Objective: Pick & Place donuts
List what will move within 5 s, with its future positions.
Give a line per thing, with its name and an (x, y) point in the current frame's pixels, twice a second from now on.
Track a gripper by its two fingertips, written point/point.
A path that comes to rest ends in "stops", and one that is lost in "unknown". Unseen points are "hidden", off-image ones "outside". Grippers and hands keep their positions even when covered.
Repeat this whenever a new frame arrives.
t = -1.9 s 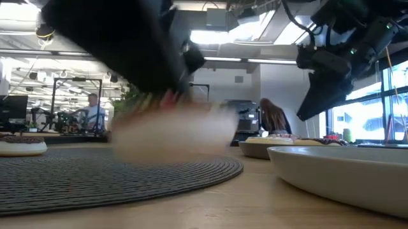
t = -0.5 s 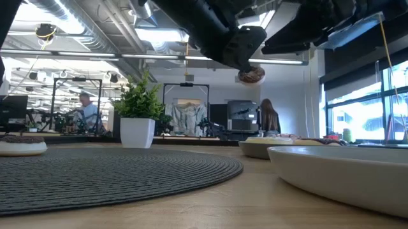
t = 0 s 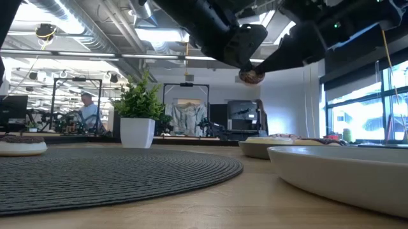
chocolate donut with sprinkles: (252, 76) (251, 76) (256, 76) (280, 84) (357, 120) (380, 142) (385, 140) (386, 154) (388, 157) (376, 162) (376, 162)
robot's left gripper: (249, 68)/(249, 68) (249, 68)/(249, 68) (249, 67)/(252, 68) (221, 83)/(226, 87) (215, 97)/(218, 97) (213, 99)/(216, 99) (213, 100)/(216, 99) (213, 100)/(216, 99) (186, 113)/(187, 115) (108, 116)/(108, 121) (46, 99)/(52, 106)
robot's right gripper: (255, 71)/(256, 71) (255, 72)/(255, 72) (255, 72)/(255, 72) (284, 70)/(283, 72) (361, 122)/(356, 125) (371, 131)/(367, 134) (384, 131)/(378, 134) (388, 147)/(382, 150) (398, 145)/(375, 156) (393, 131)/(370, 145) (394, 136)/(369, 148)

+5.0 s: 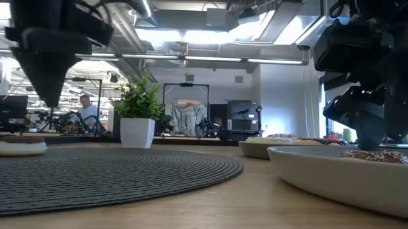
dark chocolate frosted donut: (19, 146) (19, 146) (19, 146) (19, 145) (20, 145) (84, 113) (191, 62) (219, 50) (223, 47) stops
robot's left gripper: (46, 99)/(52, 106) (21, 97)/(34, 103) (1, 124)/(16, 132) (1, 140)/(13, 146) (11, 143)/(14, 144) (68, 113)/(69, 113) (192, 62)/(192, 62) (215, 50)/(215, 50) (215, 44)/(215, 44) (218, 42)/(218, 42) (218, 41)/(219, 41)
robot's right gripper: (394, 136)/(369, 148) (388, 136)/(365, 148) (384, 136)/(362, 147) (383, 136)/(361, 147) (383, 136)/(361, 147) (324, 96)/(306, 106) (242, 20)/(235, 28) (227, 19)/(229, 20) (227, 38)/(232, 37) (226, 40)/(231, 39) (228, 40)/(229, 39)

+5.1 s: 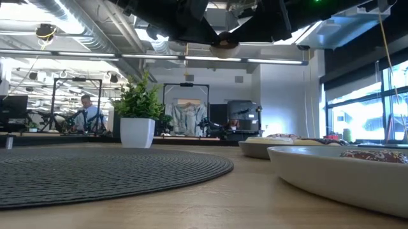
dark chocolate frosted donut: (225, 46) (226, 46) (268, 31) hidden hidden hidden hidden hidden hidden hidden hidden
robot's left gripper: (218, 41)/(219, 41) (206, 32)/(213, 32) (198, 17)/(206, 15) (201, 21)/(209, 18) (208, 28)/(216, 24) (209, 29)/(216, 25) (209, 29)/(216, 25) (210, 29)/(217, 25) (210, 29)/(217, 25) (210, 29)/(217, 25) (208, 43)/(214, 38)
robot's right gripper: (228, 40)/(229, 39) (230, 41)/(230, 40) (295, 22)/(294, 23) outside outside outside outside outside outside outside outside

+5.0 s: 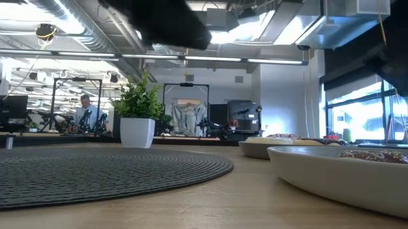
purple donut with sprinkles: hidden hidden hidden hidden hidden hidden hidden (93, 88) (214, 64) (214, 104) (208, 140)
robot's left gripper: (207, 46)/(212, 40) (93, 112)/(78, 108) outside outside outside outside outside (103, 80)/(103, 80) (235, 51)/(235, 51) (206, 95)/(206, 95) (208, 135)/(208, 135)
robot's right gripper: outside/(406, 92) (348, 49)/(323, 64) (316, 65)/(300, 76) (314, 66)/(299, 77) (314, 66)/(298, 77) (314, 66)/(298, 77) (314, 66)/(299, 77) (313, 67)/(297, 77) (321, 65)/(303, 77) (305, 35)/(286, 51) (290, 47)/(274, 60)

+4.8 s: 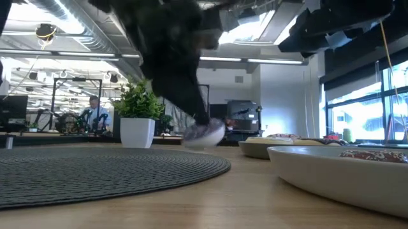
purple donut with sprinkles: (204, 134) (215, 143) (233, 137) (239, 148) (240, 150) (242, 153) (240, 150) (237, 146) (233, 142) (297, 122) (360, 102)
robot's left gripper: (206, 121)/(206, 121) (211, 135)/(212, 134) (229, 122)/(231, 122) (227, 136)/(231, 135) (194, 117)/(197, 117) (180, 122)/(182, 121) (177, 123)/(179, 122) stops
robot's right gripper: (299, 31)/(281, 47) (269, 75)/(258, 84) (247, 90)/(242, 96) (250, 95)/(245, 101) (251, 111)/(247, 113) (243, 124)/(238, 124) (242, 150)/(237, 147) (240, 149)/(239, 148) (230, 138)/(230, 138) (274, 110)/(274, 110) (338, 99)/(338, 99)

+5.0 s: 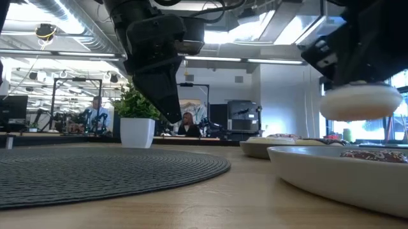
purple donut with sprinkles: (360, 102) (380, 148) (385, 162) stops
robot's left gripper: (176, 122)/(178, 121) (180, 121)/(182, 119) (181, 120)/(184, 119) (181, 120)/(184, 119) (130, 106)/(130, 104) outside outside outside outside outside outside
robot's right gripper: (338, 99)/(338, 99) (369, 149)/(368, 149) (385, 156)/(384, 156) (393, 155)/(365, 152) (383, 43)/(356, 54) (312, 53)/(301, 58) (305, 54)/(294, 58) (306, 55)/(295, 59) (300, 57)/(289, 61) (296, 57)/(286, 61) (296, 58)/(286, 61)

